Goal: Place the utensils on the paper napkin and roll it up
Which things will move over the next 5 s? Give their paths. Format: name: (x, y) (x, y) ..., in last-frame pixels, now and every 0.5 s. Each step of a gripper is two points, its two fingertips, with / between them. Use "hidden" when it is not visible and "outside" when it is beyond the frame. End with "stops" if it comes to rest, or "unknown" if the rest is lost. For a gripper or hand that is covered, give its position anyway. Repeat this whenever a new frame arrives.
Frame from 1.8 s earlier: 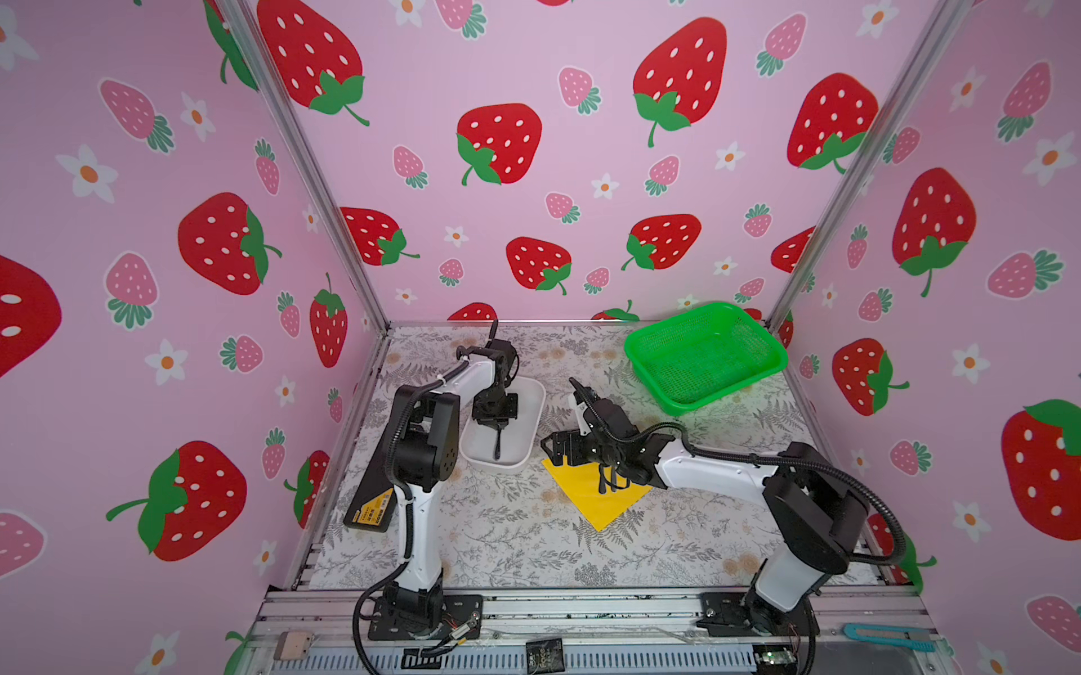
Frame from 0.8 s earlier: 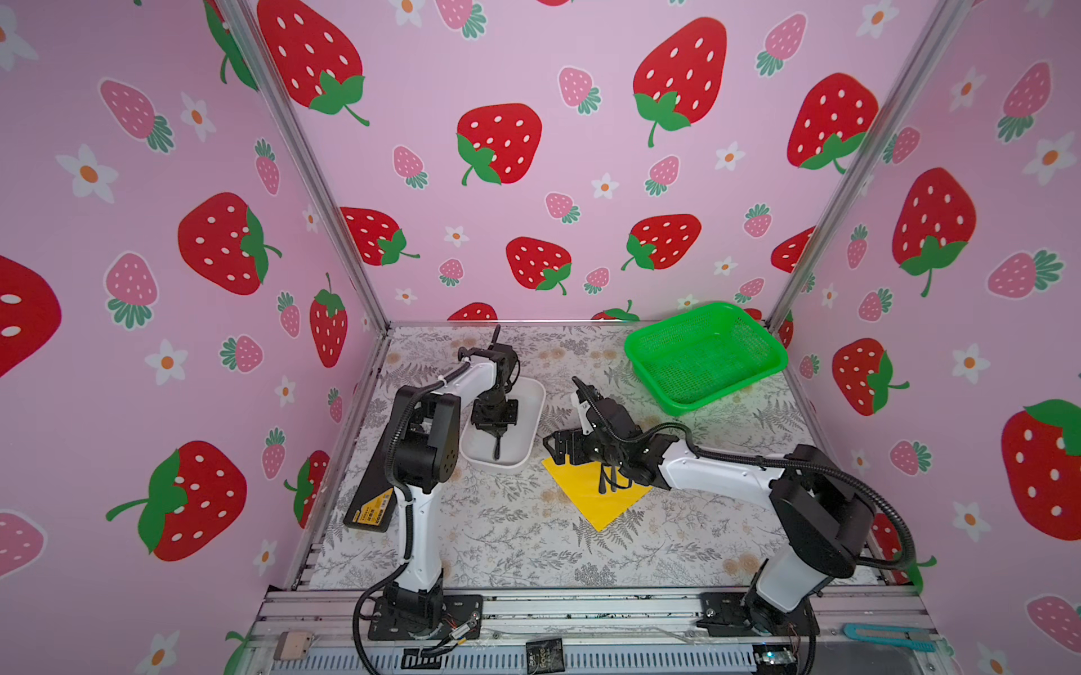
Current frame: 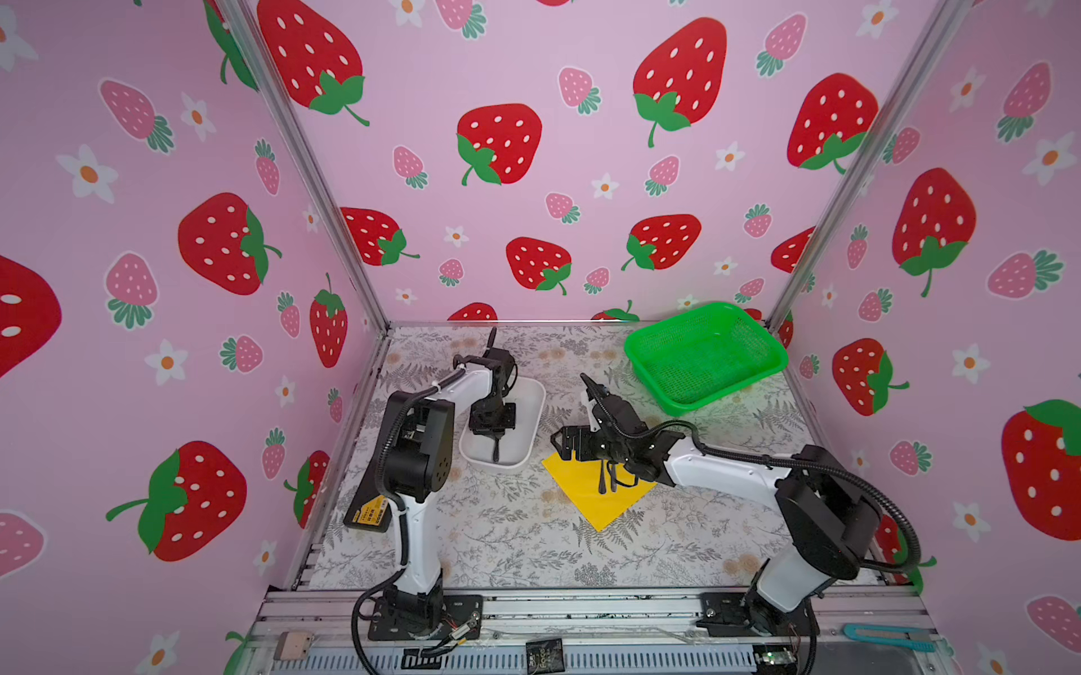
metal fork: (497, 434) (495, 420) (522, 422) (578, 449) (583, 459) stops
robot's left gripper: (498, 433)/(501, 432) (497, 419)/(499, 418) (524, 419)/(527, 419) (580, 446)/(583, 447) (586, 459)/(588, 459) (586, 461)/(589, 461) (589, 461)/(594, 460) stops
robot's right gripper: (552, 436)/(583, 436) (564, 423)/(593, 429) (586, 425)/(615, 435) (610, 435)/(639, 449) (619, 446)/(647, 462) stops

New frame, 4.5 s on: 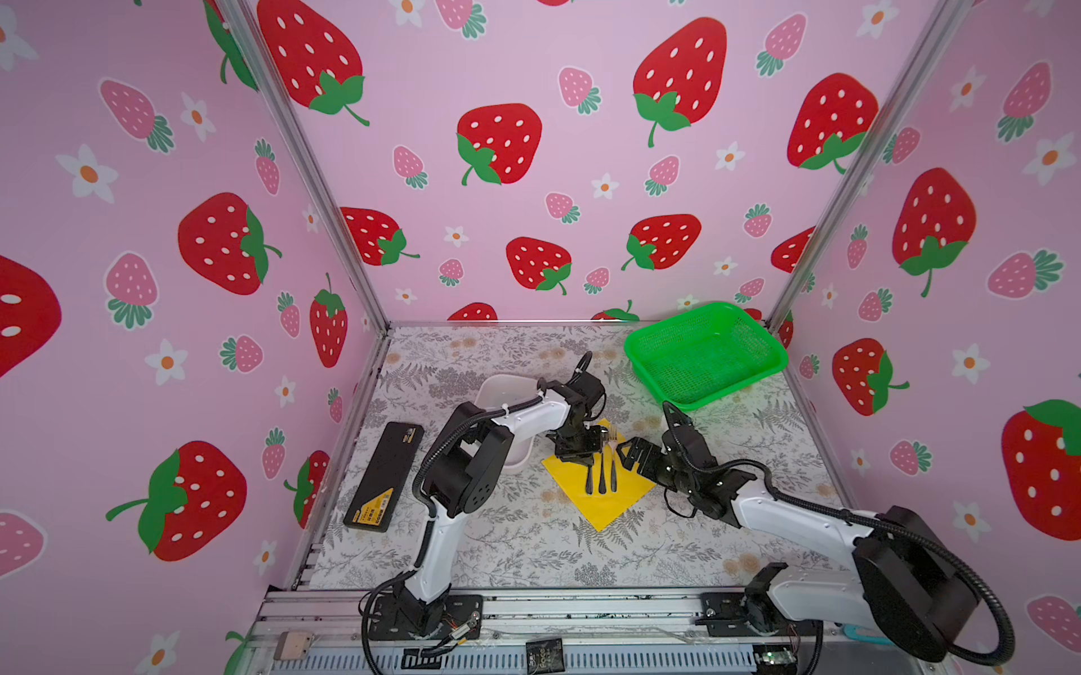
robot's left gripper: (592, 458)/(595, 458) (593, 457)/(596, 456) (590, 454)/(597, 454) (575, 444)/(585, 444) (546, 437)/(556, 436) (533, 442)/(543, 440) (537, 465)/(549, 463) (530, 456)/(544, 455) (535, 457)/(550, 457) (555, 466)/(568, 467) (578, 492)/(587, 501)
robot's right gripper: (619, 445)/(646, 462) (618, 446)/(646, 463) (618, 445)/(646, 461) (618, 442)/(645, 451) (610, 458)/(637, 461) (611, 486)/(636, 495) (594, 505)/(612, 519) (585, 518)/(600, 534) (586, 503)/(600, 521) (586, 493)/(599, 510) (595, 497)/(608, 513)

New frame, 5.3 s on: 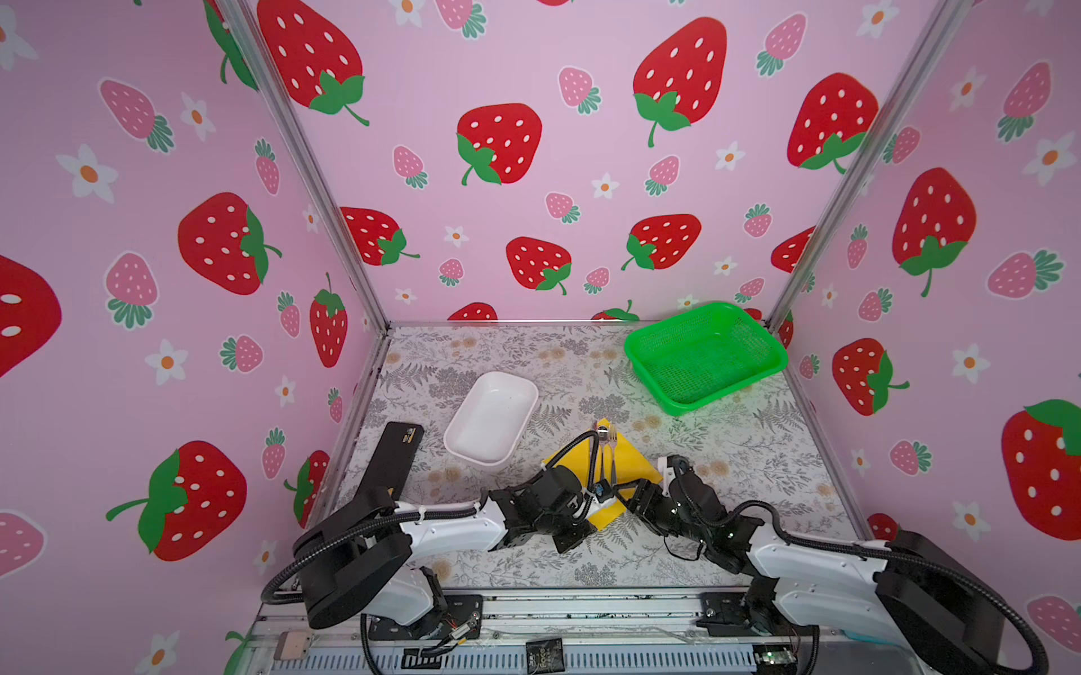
robot's left gripper: (592, 510)/(598, 524) (601, 516)/(604, 531) (602, 515)/(603, 522) (602, 507)/(602, 507) (603, 486)/(603, 486) (604, 475)/(604, 475) (605, 473)/(605, 473) (591, 446)/(601, 459) (592, 471)/(598, 474) (584, 481)/(587, 482) (579, 482)/(582, 483)
robot's right gripper: (612, 488)/(626, 504) (634, 480)/(650, 498) (635, 481)/(652, 499) (631, 480)/(648, 493) (629, 493)/(639, 500) (613, 503)/(619, 507) (607, 489)/(612, 494) (608, 481)/(613, 486) stops

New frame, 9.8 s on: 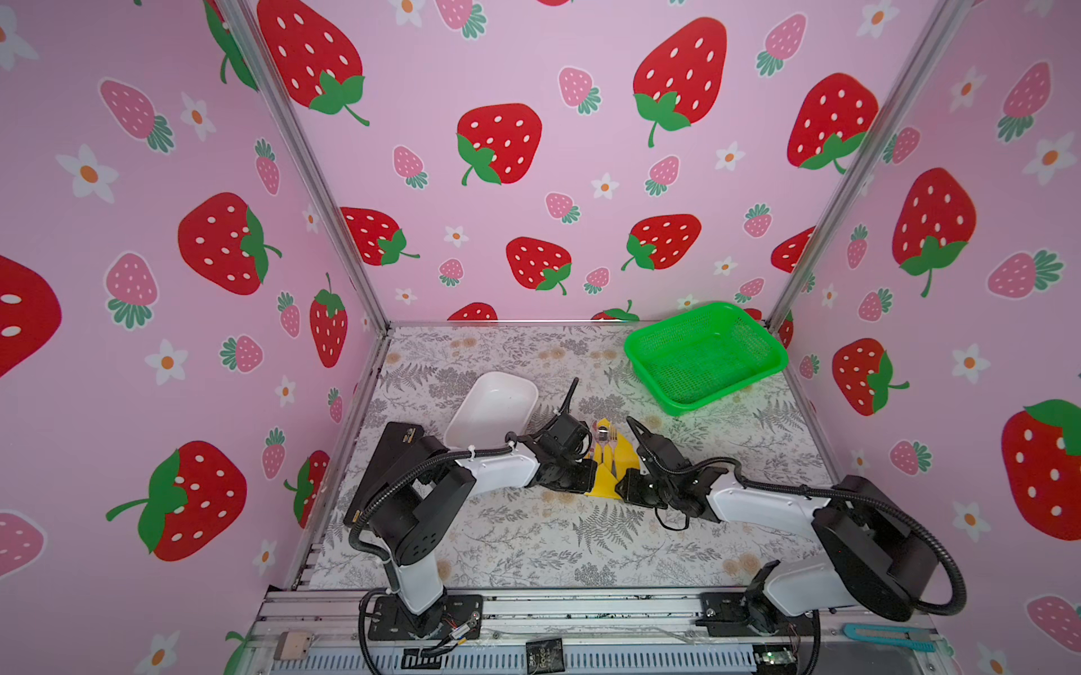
robot's left gripper: (595, 479)/(595, 479) (608, 480)/(608, 480) stops
robot's right gripper: (613, 487)/(618, 489) (615, 490)/(621, 491) (616, 490)/(621, 491) (617, 490)/(622, 491) (648, 478)/(662, 487) (637, 469)/(647, 480) (627, 478)/(635, 490) (627, 474)/(634, 486) (630, 468)/(636, 477) (632, 470)/(633, 472) (626, 466)/(627, 467)

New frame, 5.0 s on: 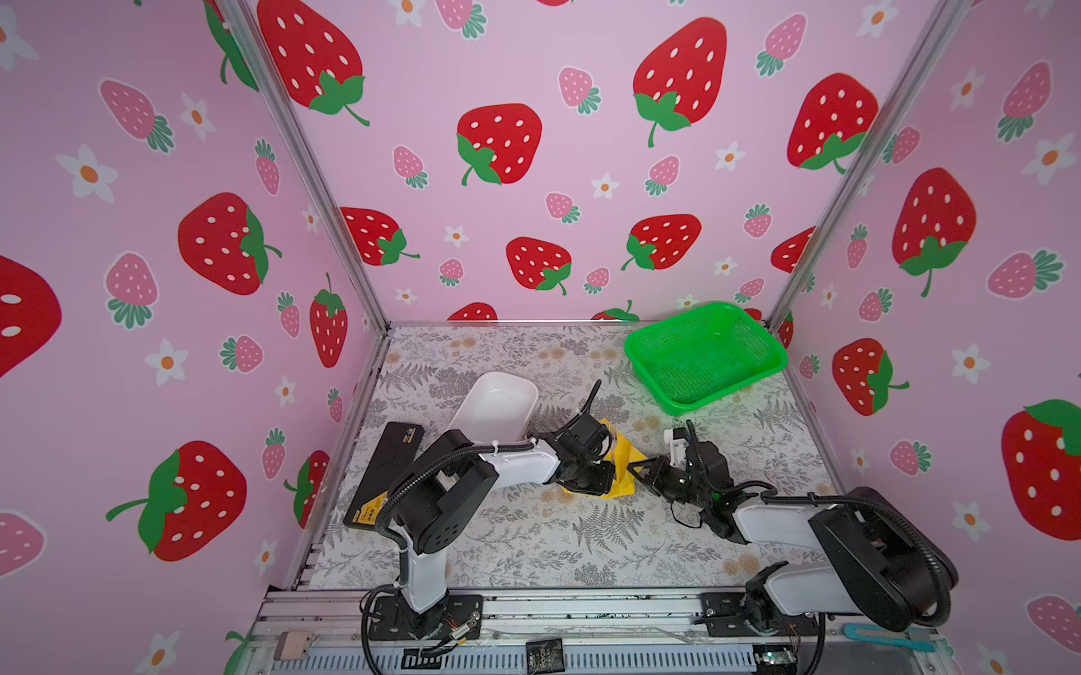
robot's left gripper: (612, 483)/(612, 483) (611, 481)/(611, 481) (608, 476)/(608, 476) (607, 472)/(607, 472) (587, 458)/(593, 456) (585, 447)/(596, 441) (582, 442)/(598, 432) (583, 448)/(593, 442) stops
robot's right gripper: (626, 466)/(627, 467) (617, 462)/(618, 462) (613, 461)/(613, 461) (605, 462)/(605, 462) (599, 461)/(600, 461) (591, 461)/(596, 463) (586, 463)/(595, 467) (586, 463)/(595, 466) (593, 459)/(610, 463) (601, 485)/(617, 481) (607, 483)/(614, 482)

